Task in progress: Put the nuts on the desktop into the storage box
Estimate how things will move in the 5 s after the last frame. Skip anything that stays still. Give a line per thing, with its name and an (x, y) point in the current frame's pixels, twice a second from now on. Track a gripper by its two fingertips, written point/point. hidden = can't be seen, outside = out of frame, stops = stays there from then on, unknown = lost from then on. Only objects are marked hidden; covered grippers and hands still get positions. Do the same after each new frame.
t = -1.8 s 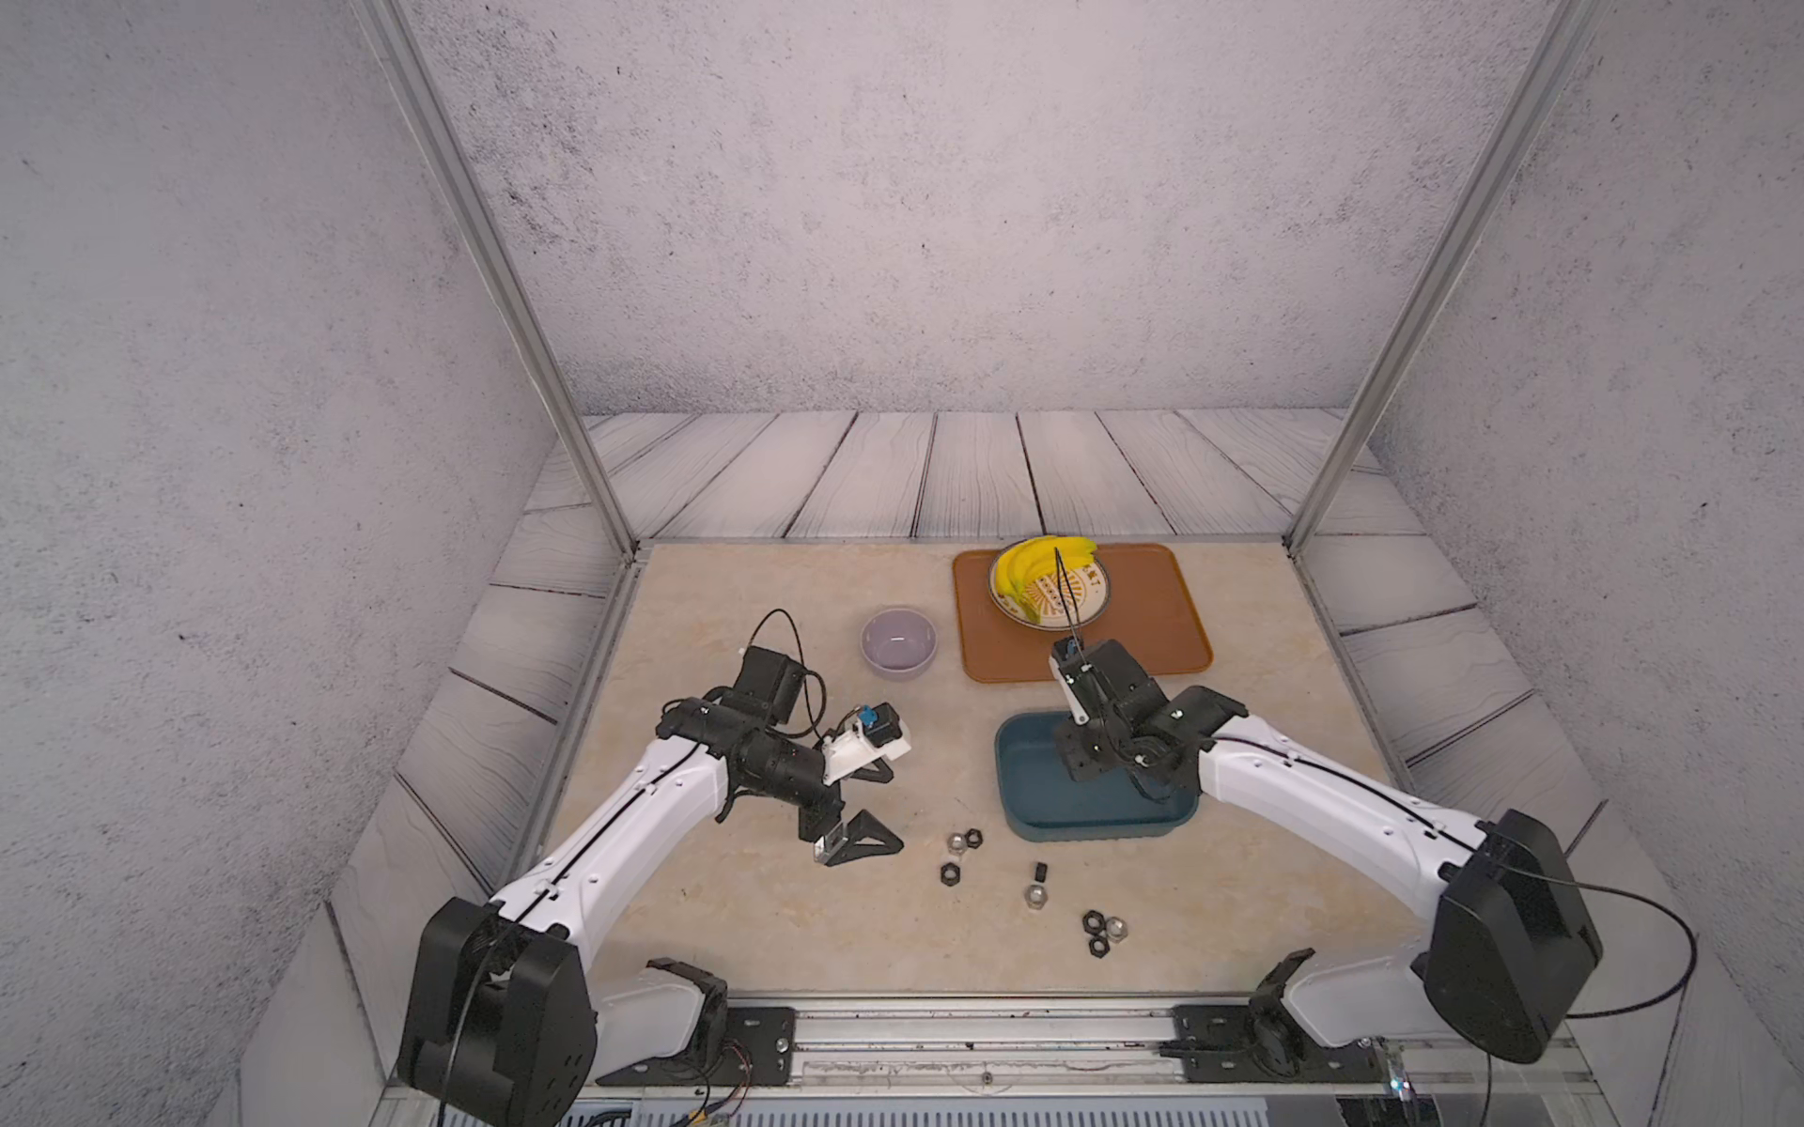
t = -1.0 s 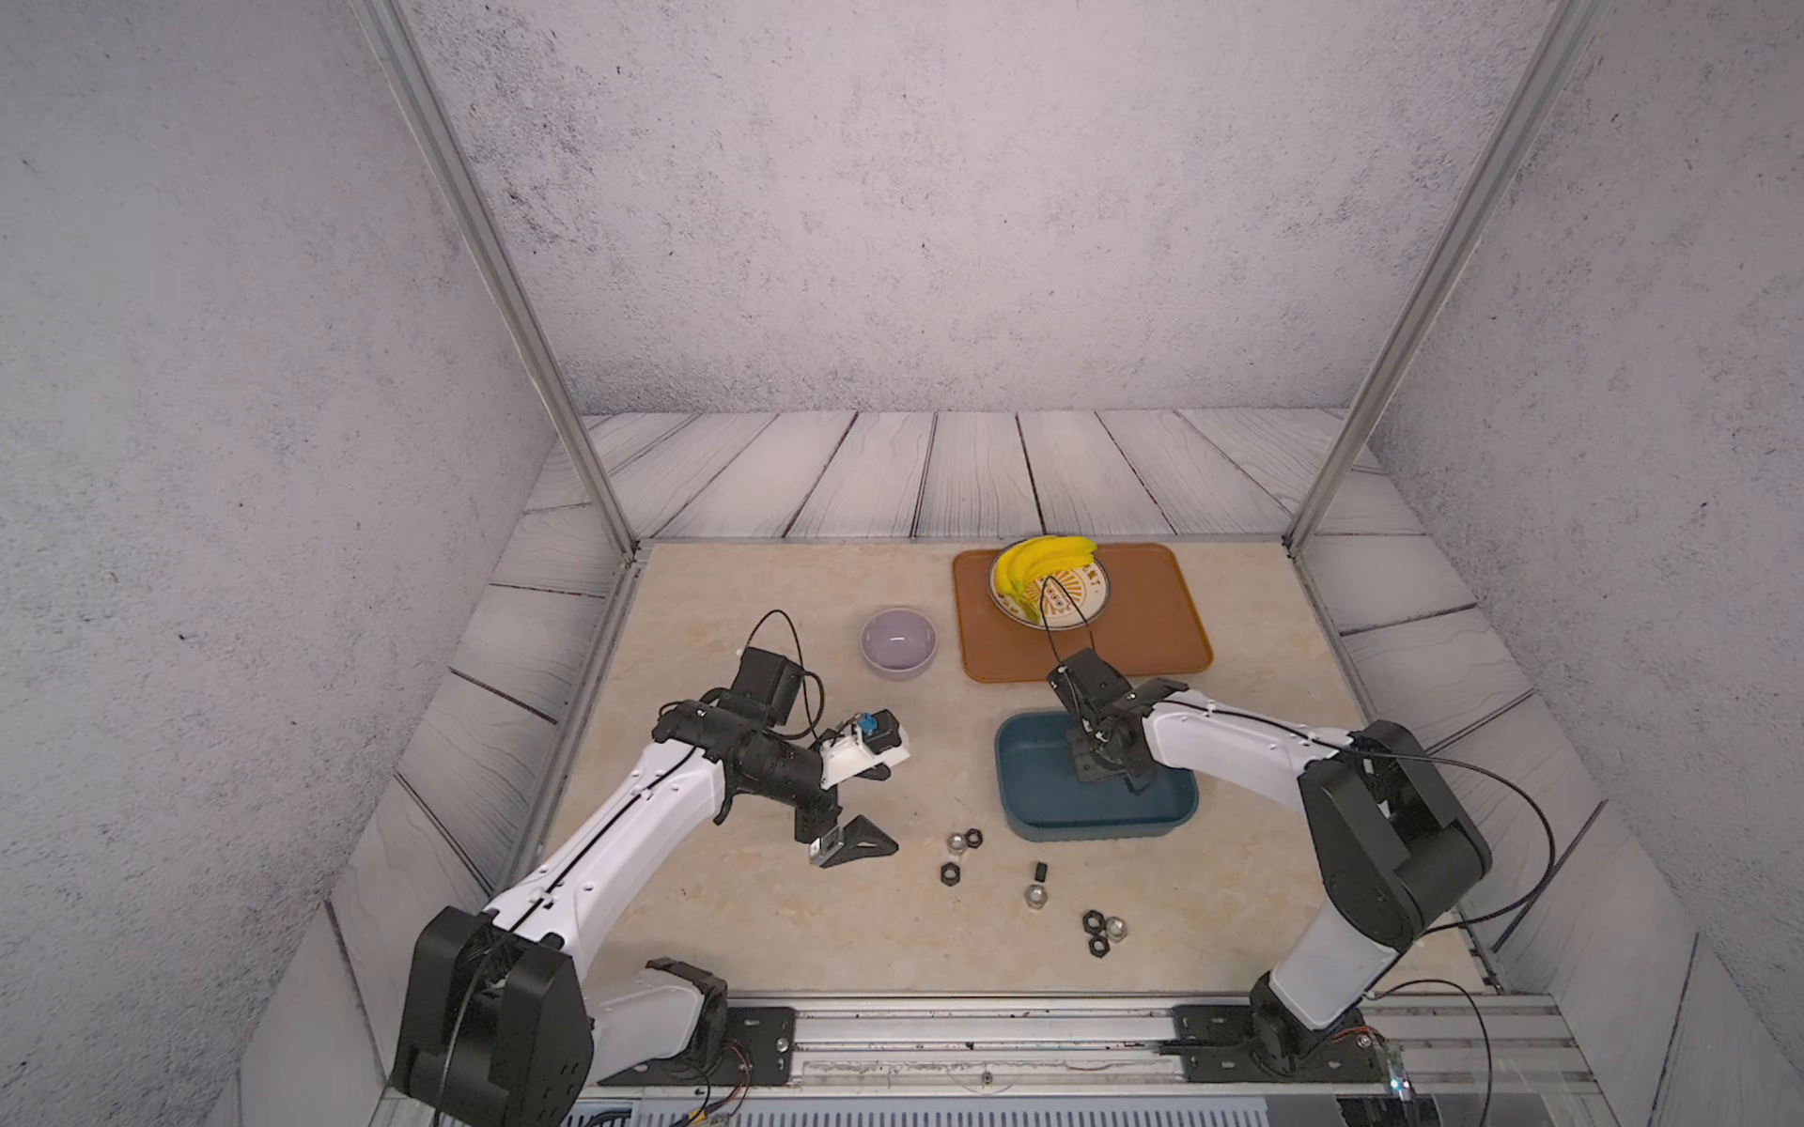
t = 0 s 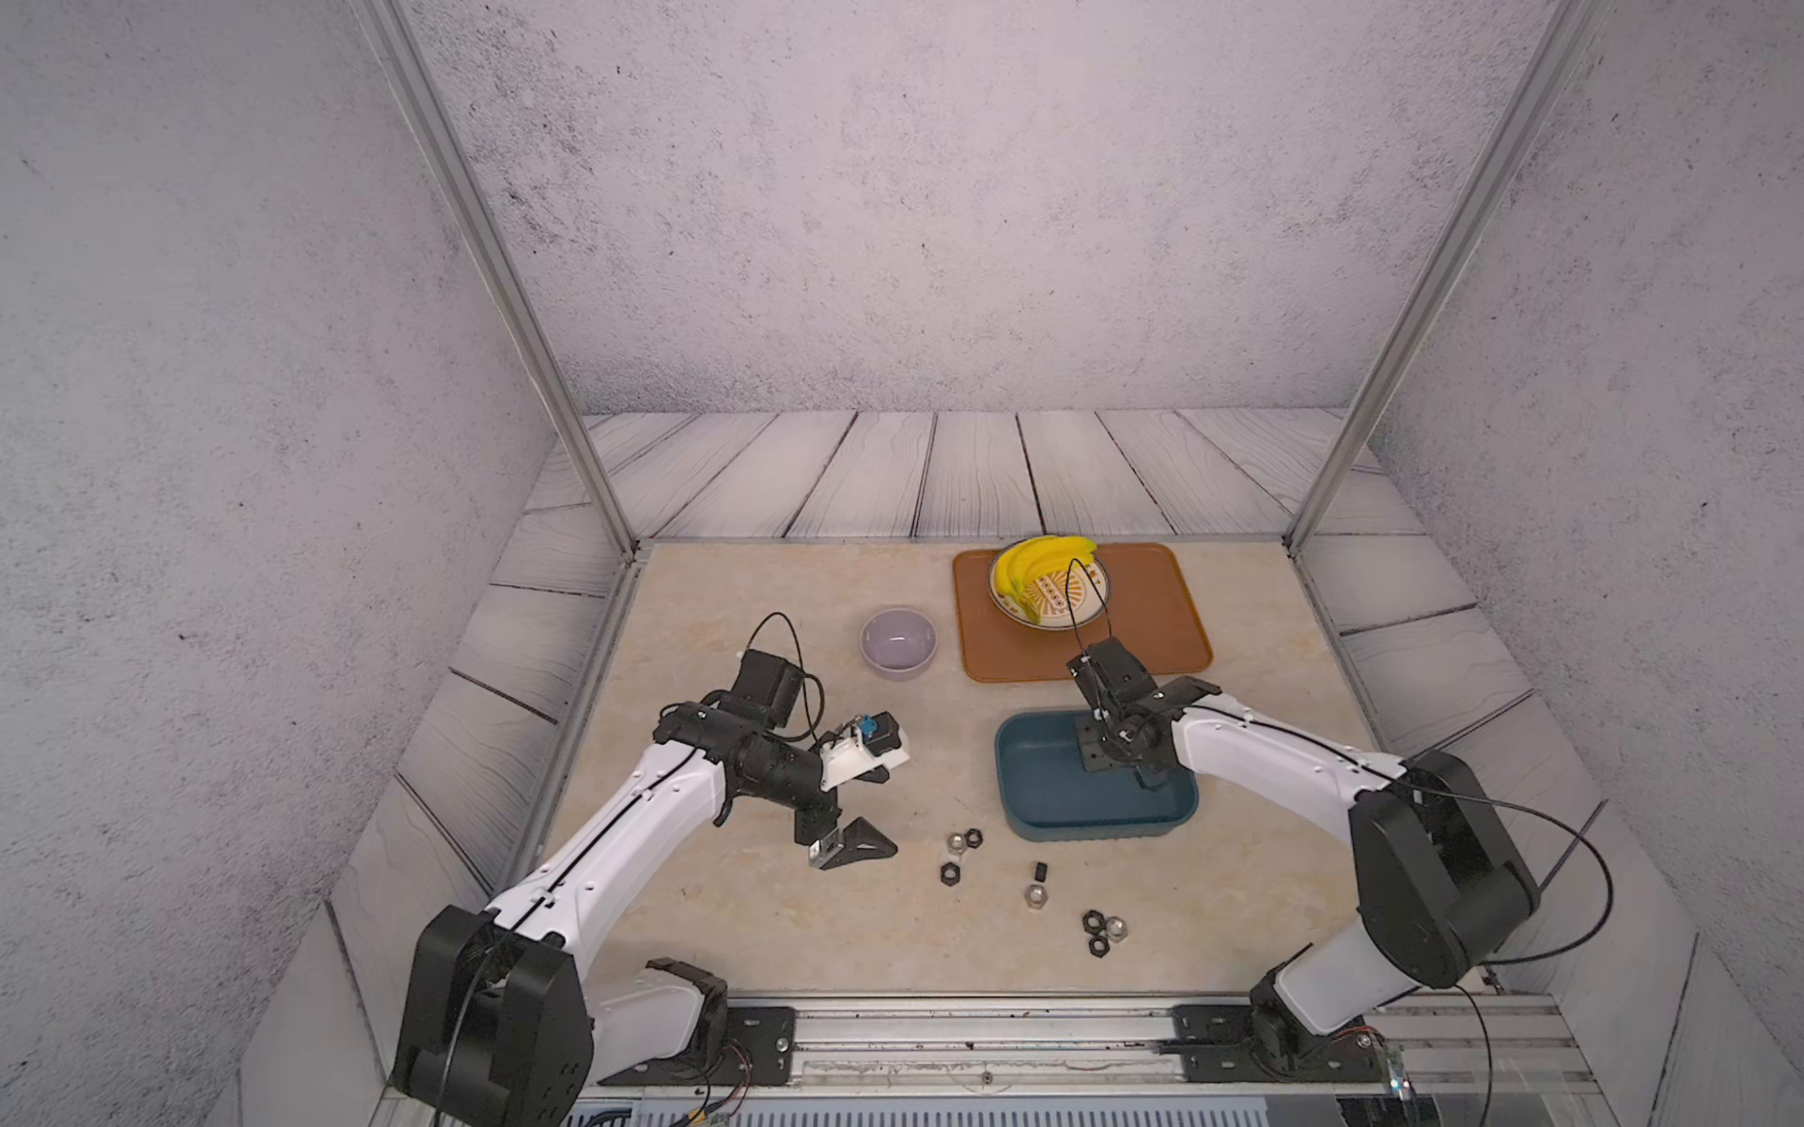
black nut: (950, 873) (950, 873) (950, 873) (950, 873) (950, 873) hidden hidden hidden hidden (944, 741) (947, 716)
robot's left gripper: (885, 779)/(893, 850) (902, 771)/(903, 847) (950, 815)/(933, 886) (953, 854)/(933, 901) (956, 860)/(941, 893) (955, 872)/(946, 892) (950, 876)/(942, 895) (961, 836)/(956, 856) (956, 801)/(954, 822) (946, 734)/(947, 746) (946, 712)/(946, 717)
robot's right gripper: (1093, 744)/(1125, 740) (1083, 741)/(1150, 732) (1105, 824)/(1175, 813) (1107, 864)/(1177, 856) (1099, 858)/(1168, 851) (1096, 857)/(1164, 850) (1104, 843)/(1175, 835) (1127, 789)/(1196, 767) (1078, 827)/(1106, 749) (1036, 828)/(1044, 734) (961, 760)/(988, 684)

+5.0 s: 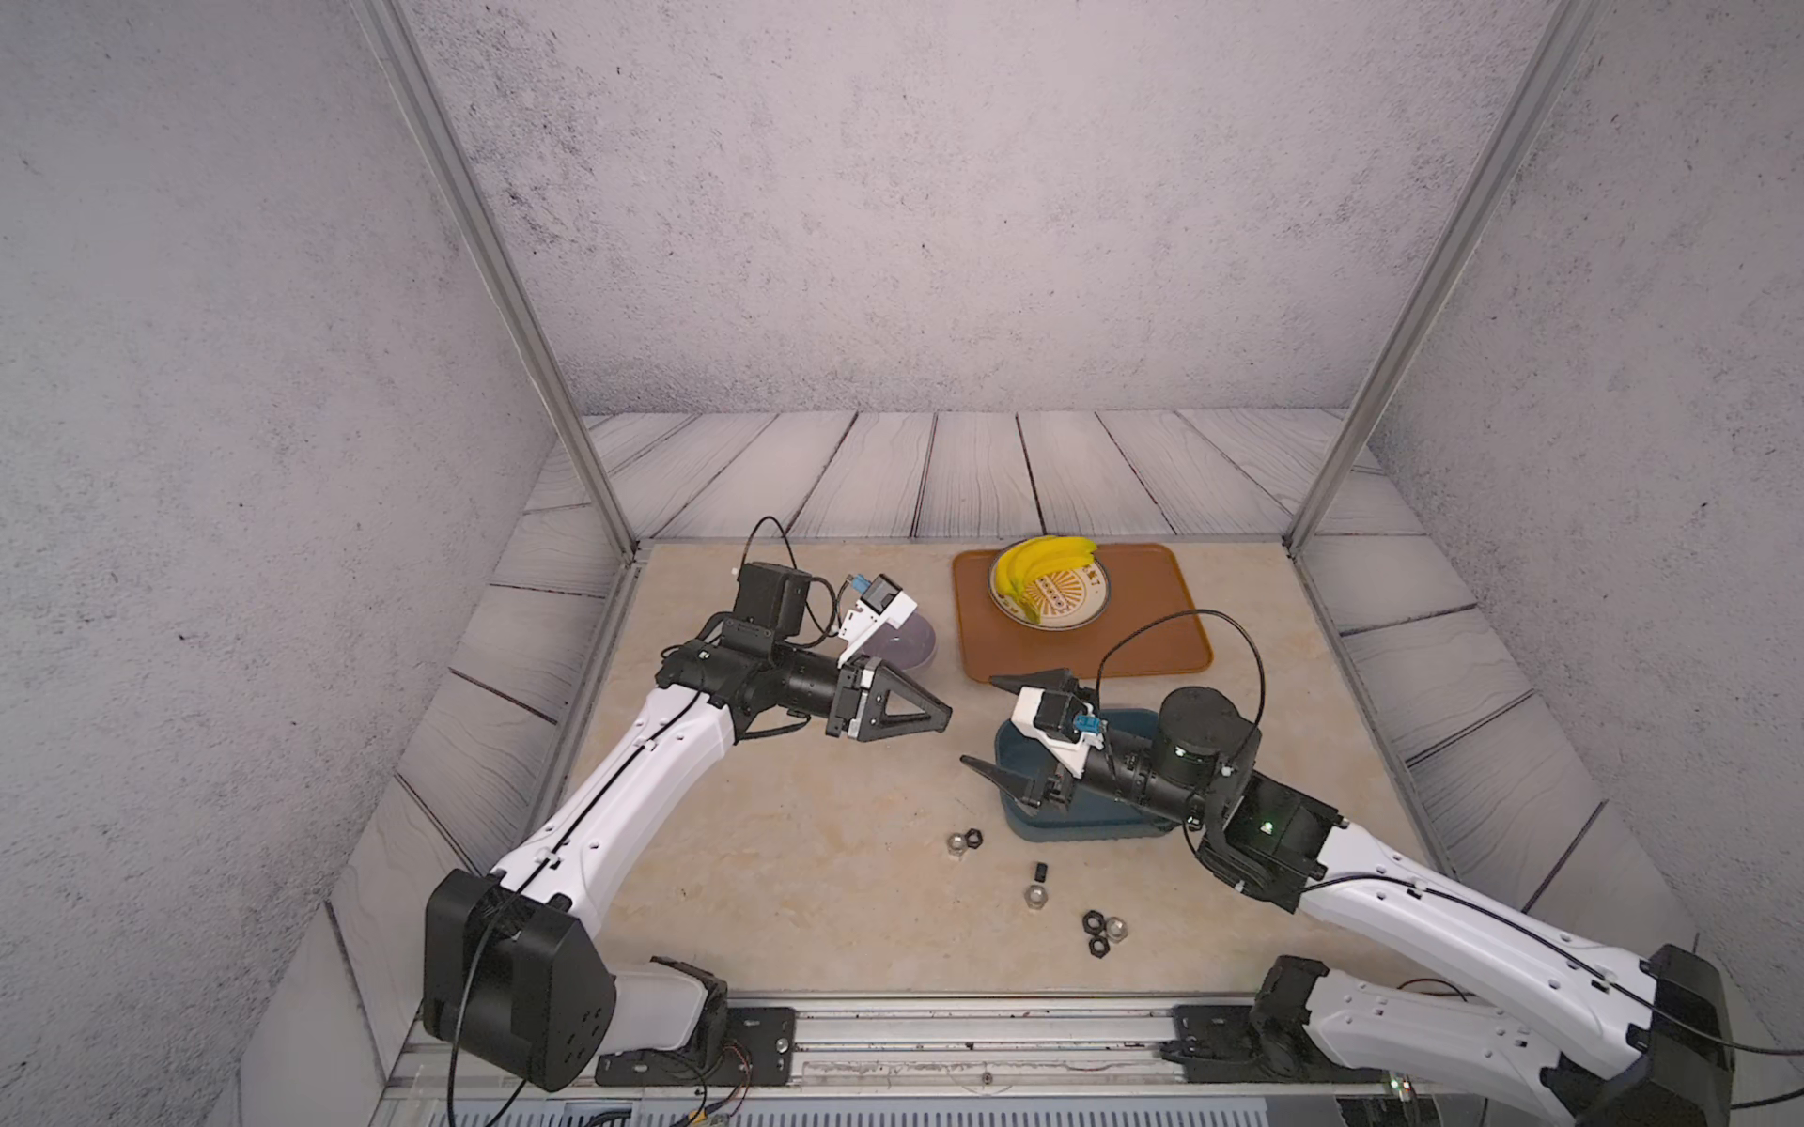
robot's left gripper: (946, 712)/(946, 717) (944, 709)/(944, 713) (942, 708)/(942, 713) (942, 708)/(942, 713) (940, 706)/(941, 714) (924, 707)/(936, 736) (903, 728)/(920, 780) (894, 737)/(912, 793) stops
robot's right gripper: (961, 760)/(988, 684) (932, 739)/(957, 680) (930, 736)/(945, 698) (926, 732)/(940, 699) (928, 728)/(937, 705) (960, 739)/(973, 721) (1040, 750)/(1057, 741) (1065, 770)/(1083, 764) (1071, 761)/(1088, 756) stops

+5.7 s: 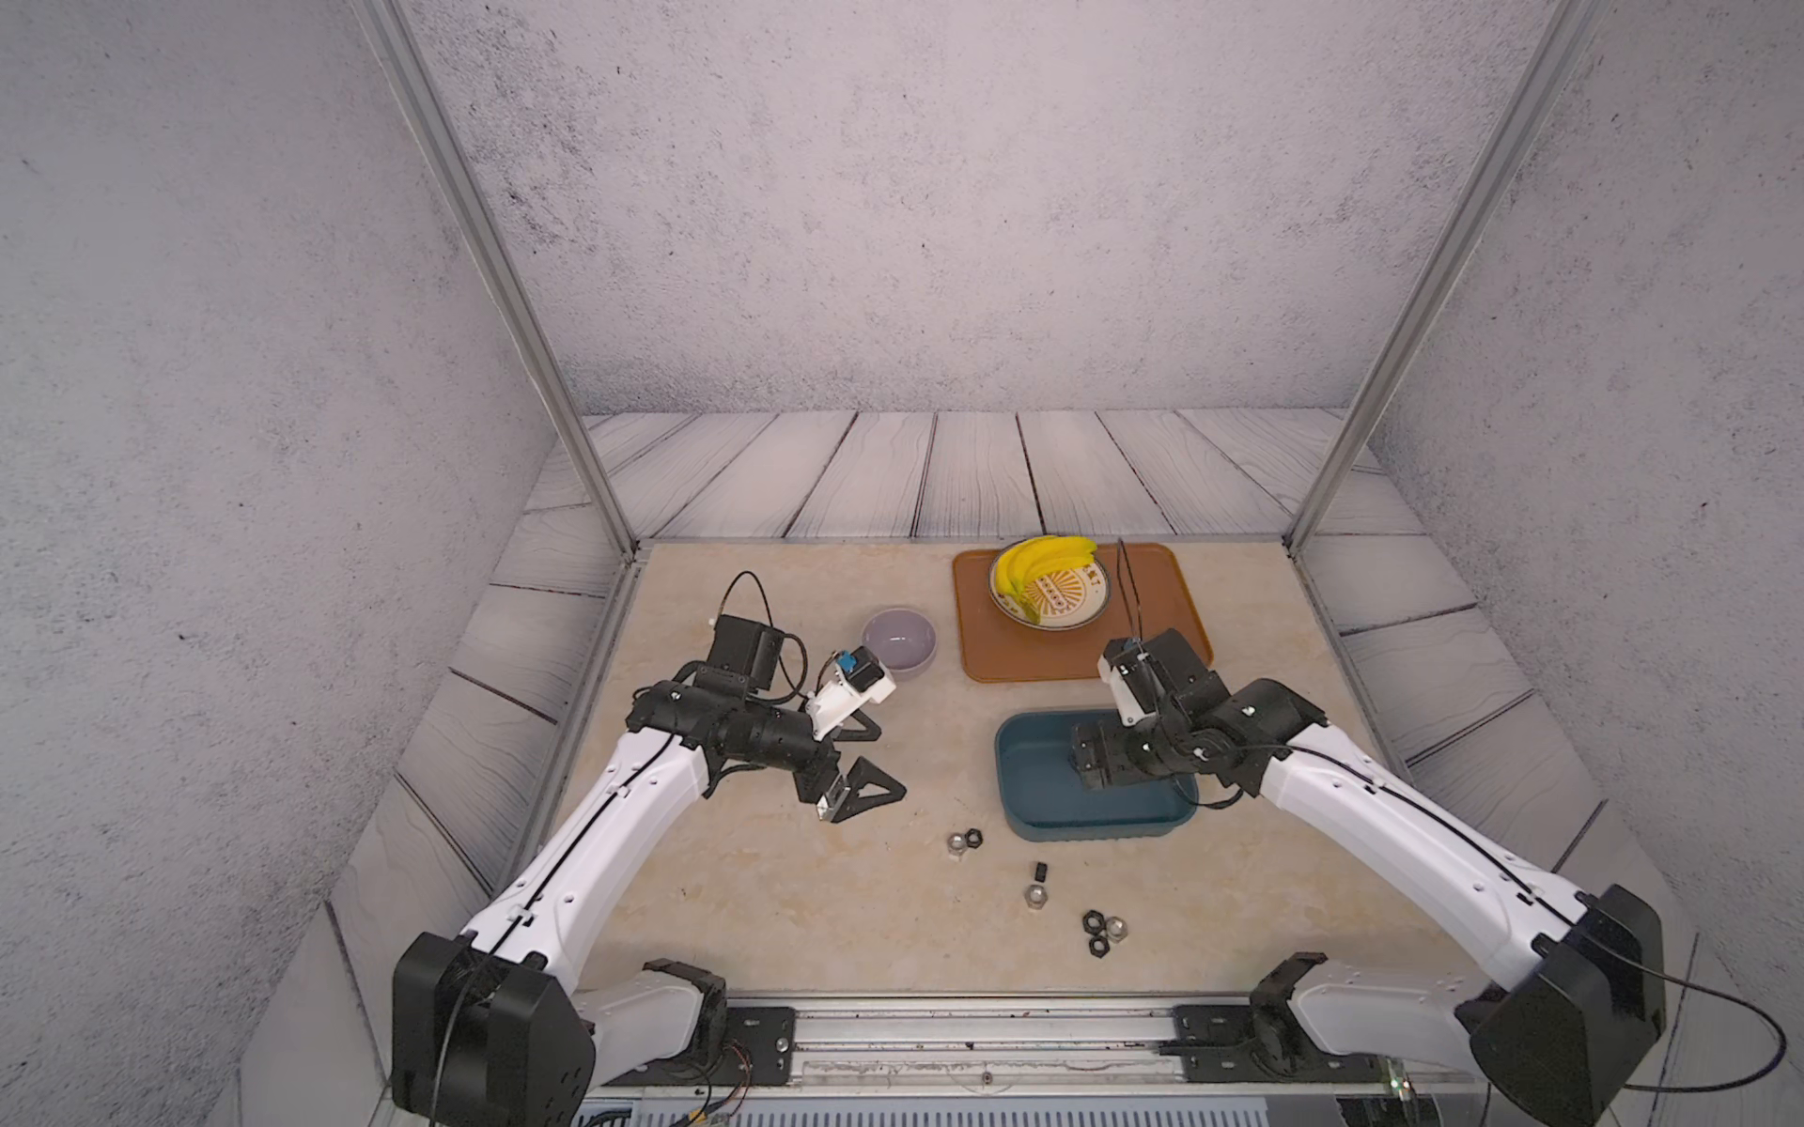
silver nut: (956, 842) (956, 842) (956, 842) (956, 842) hidden hidden hidden hidden hidden hidden (939, 735)
robot's left gripper: (878, 735)/(903, 792) (932, 772)/(933, 843) (945, 792)/(933, 870) (956, 820)/(939, 882) (960, 830)/(942, 877) (958, 830)/(945, 868) (960, 848)/(948, 879) (957, 860)/(950, 878) (949, 840)/(946, 859) (962, 794)/(962, 812) (944, 737)/(945, 749)
robot's right gripper: (1074, 759)/(1144, 749) (1079, 837)/(1146, 849) (1049, 837)/(1110, 862) (1039, 861)/(1102, 874) (1041, 873)/(1106, 881) (1048, 870)/(1113, 876) (1049, 870)/(1114, 878) (1050, 868)/(1117, 877) (1058, 843)/(1126, 842) (1049, 819)/(1100, 772) (1003, 806)/(1036, 718)

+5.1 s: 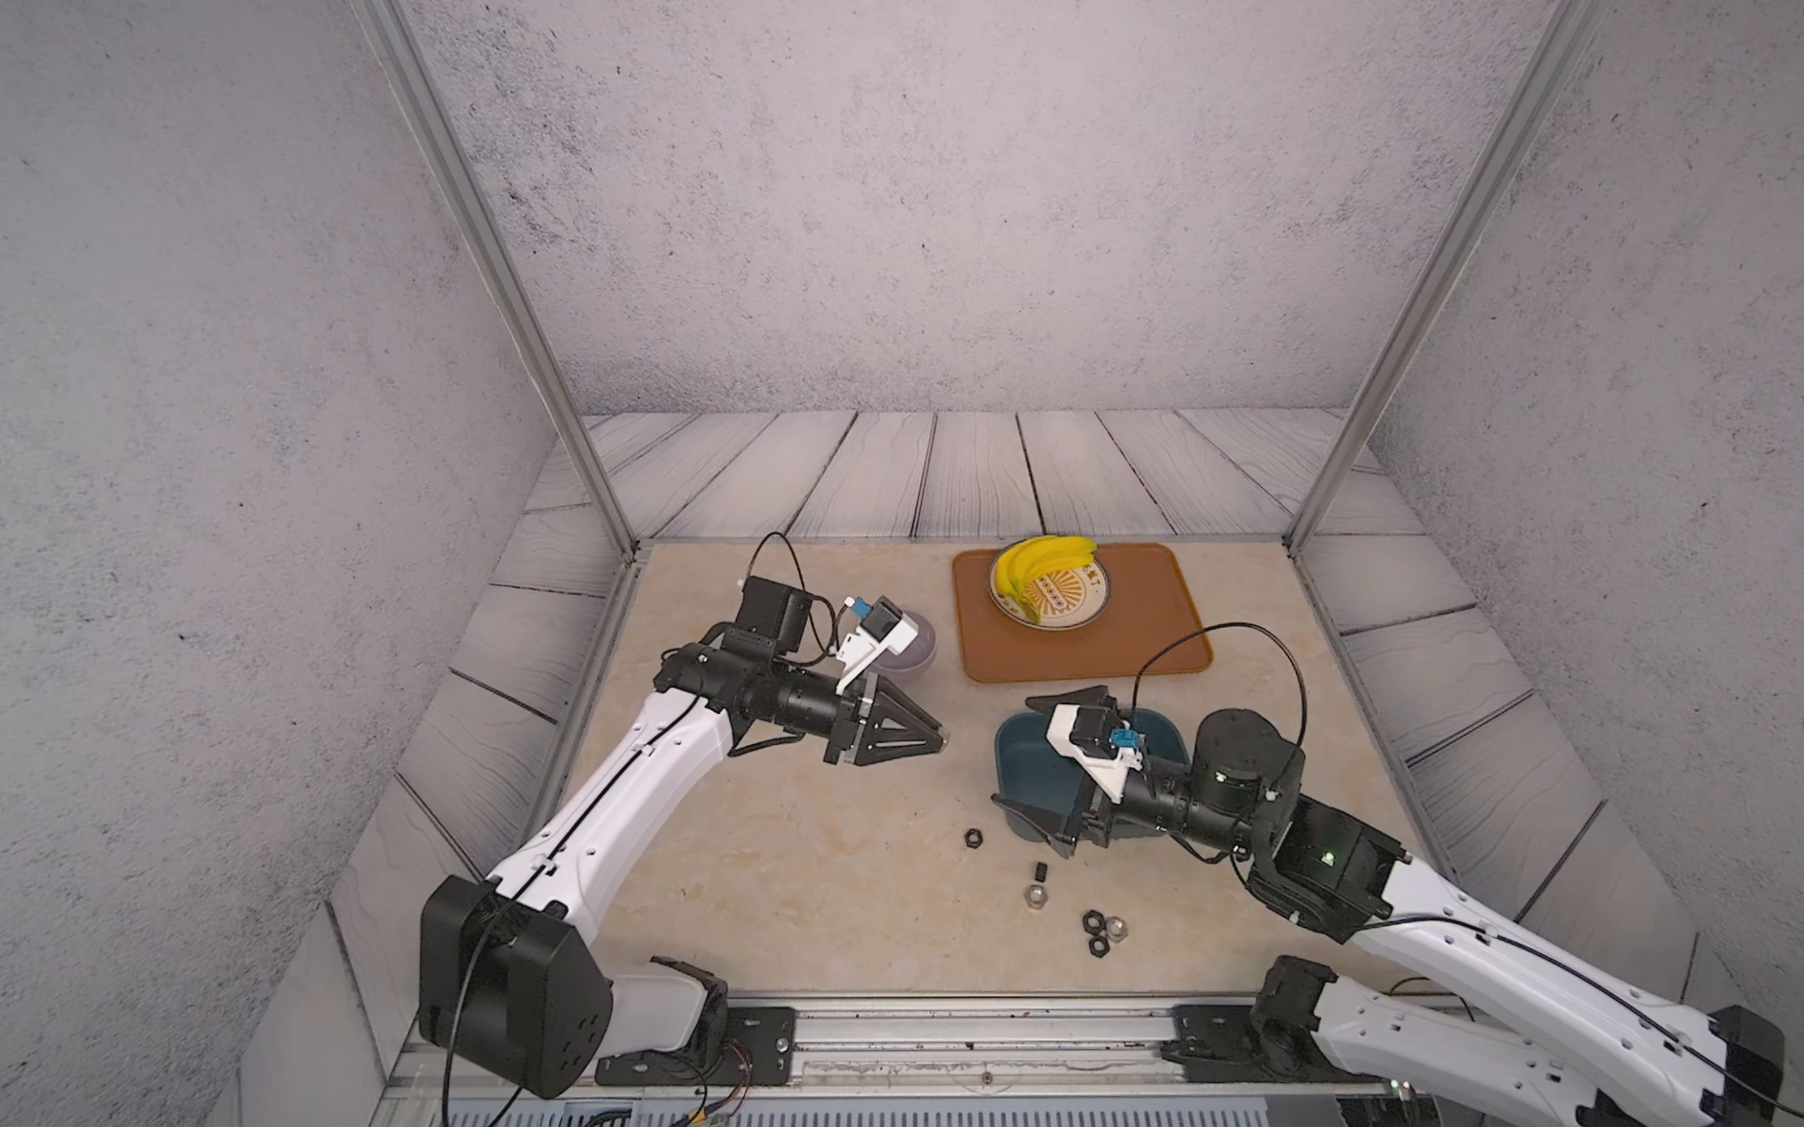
robot's left gripper: (939, 731)/(940, 742) (934, 729)/(932, 736) (934, 728)/(932, 734) (934, 727)/(933, 734) (933, 727)/(930, 739) (903, 724)/(914, 767) (835, 742)/(859, 802) (798, 758)/(828, 826) (792, 763)/(820, 832) (796, 771)/(824, 844) (787, 793)/(812, 865)
robot's right gripper: (993, 799)/(1025, 706) (933, 798)/(959, 712) (924, 758)/(946, 707) (925, 750)/(938, 718) (924, 740)/(936, 717) (974, 755)/(988, 738) (1040, 777)/(1057, 768) (1053, 768)/(1071, 762) (1046, 779)/(1063, 774) (1038, 766)/(1055, 761) (1036, 756)/(1071, 746)

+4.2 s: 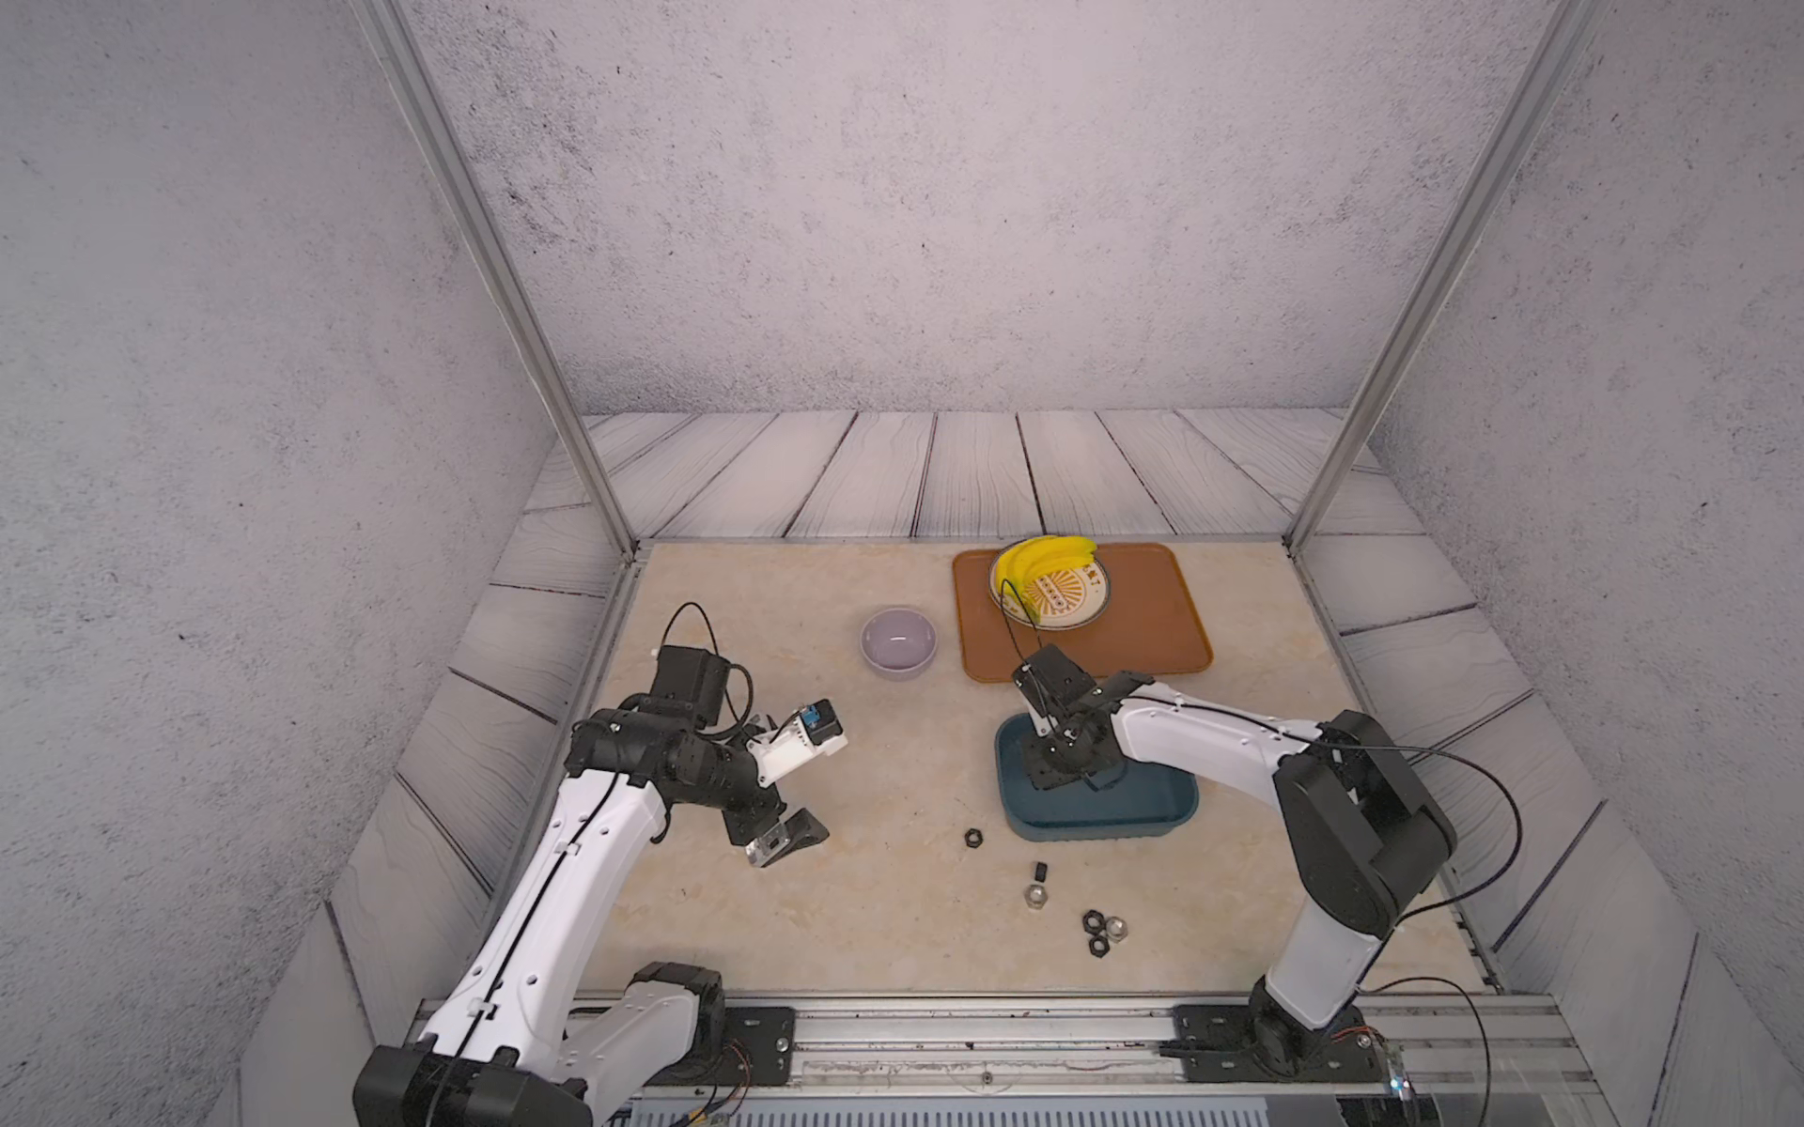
robot's left gripper: (796, 765)/(823, 835) (796, 784)/(822, 856) (785, 800)/(809, 871) (781, 805)/(805, 875) (784, 802)/(809, 871) (801, 804)/(821, 875) (838, 805)/(842, 878) (849, 811)/(851, 883) stops
robot's right gripper: (1039, 770)/(1055, 765) (1035, 771)/(1065, 763) (1046, 763)/(1089, 750) (1064, 866)/(1108, 860) (1035, 879)/(1074, 873) (1025, 876)/(1059, 870) (1029, 869)/(1041, 867) (1035, 866)/(1046, 863) (1024, 781)/(1035, 778) (1024, 741)/(1034, 738) (1021, 739)/(1030, 735)

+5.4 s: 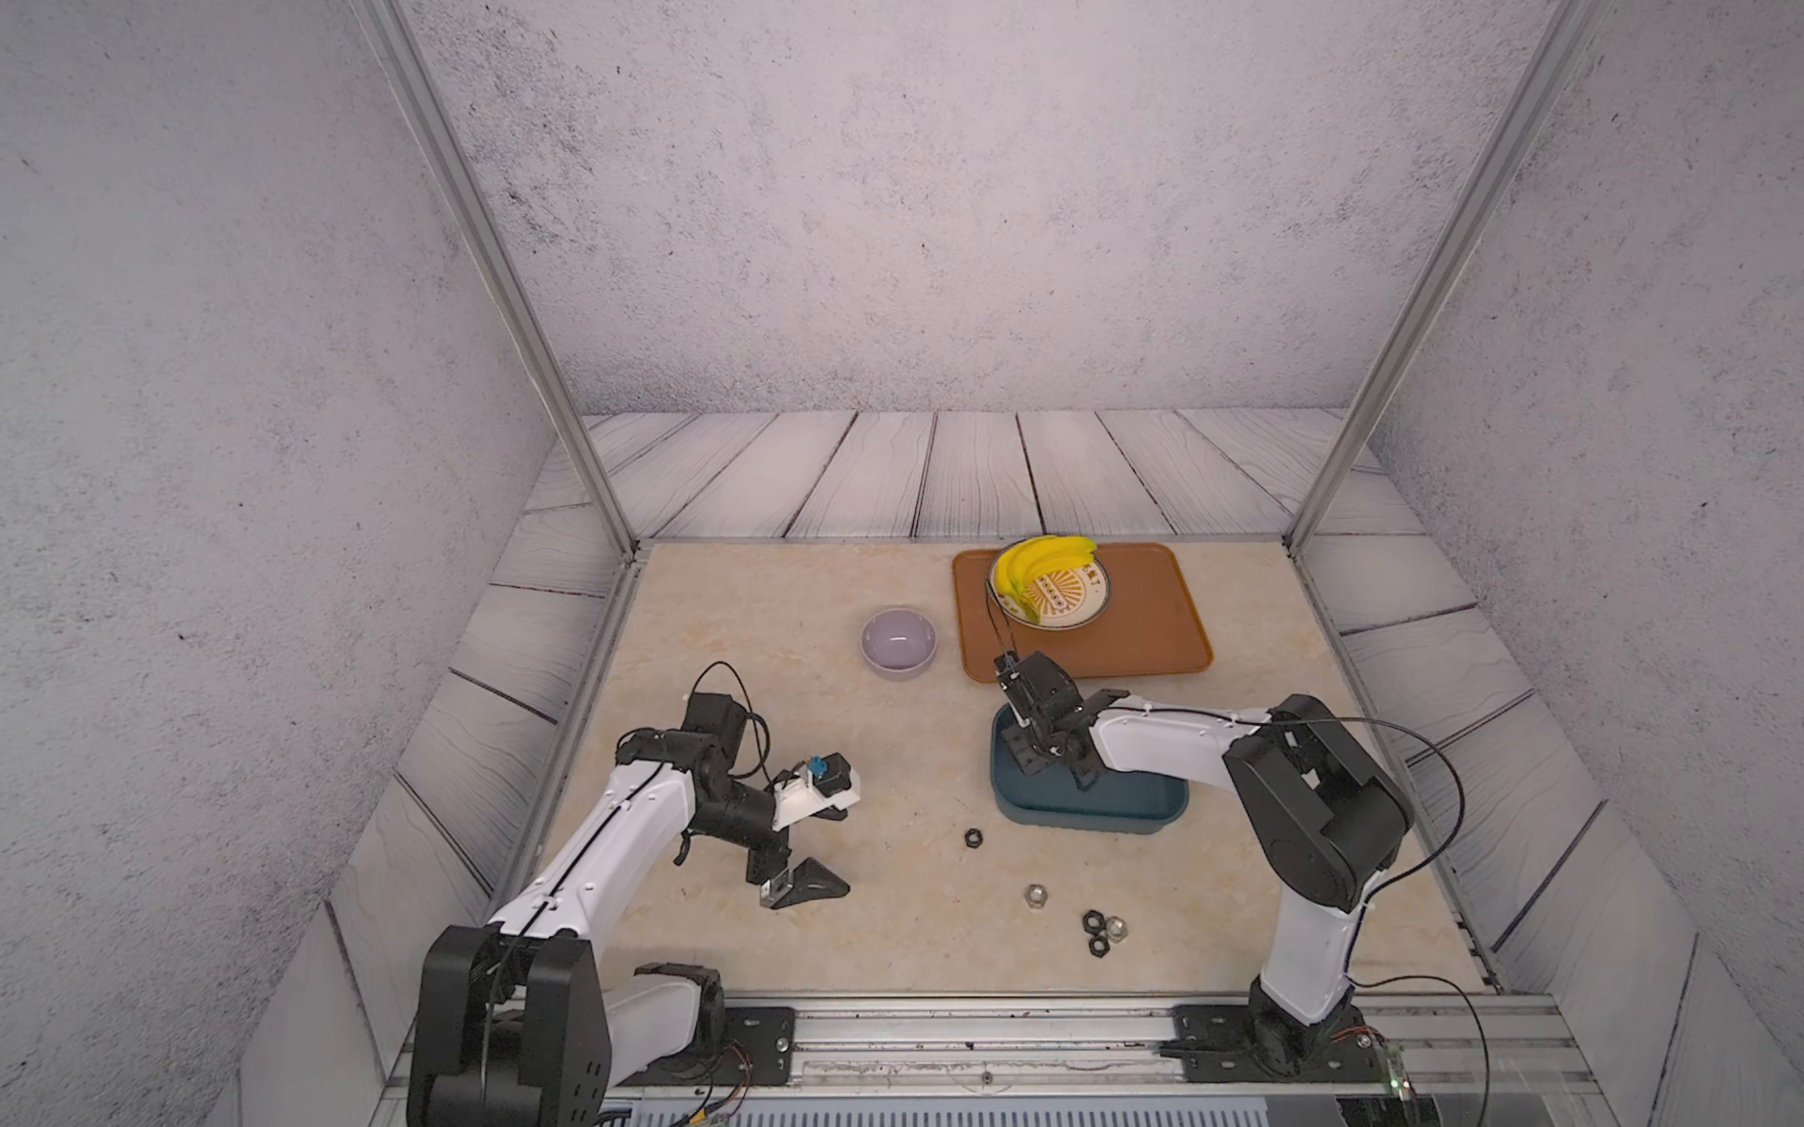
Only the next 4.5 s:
robot's left gripper: (844, 818)/(847, 891) (844, 818)/(846, 891) (844, 818)/(846, 891) (843, 813)/(848, 886) (906, 801)/(889, 875) (970, 817)/(948, 868) (985, 830)/(965, 868) (983, 827)/(966, 861) (973, 839)/(968, 849) (984, 824)/(980, 834)
robot's right gripper: (1029, 735)/(1041, 728) (1016, 739)/(1040, 726) (1007, 724)/(1033, 712) (1025, 736)/(1062, 720) (1064, 823)/(1129, 797) (1092, 874)/(1160, 856) (1095, 871)/(1165, 856) (1095, 870)/(1166, 855) (1095, 870)/(1166, 855) (1100, 834)/(1165, 818)

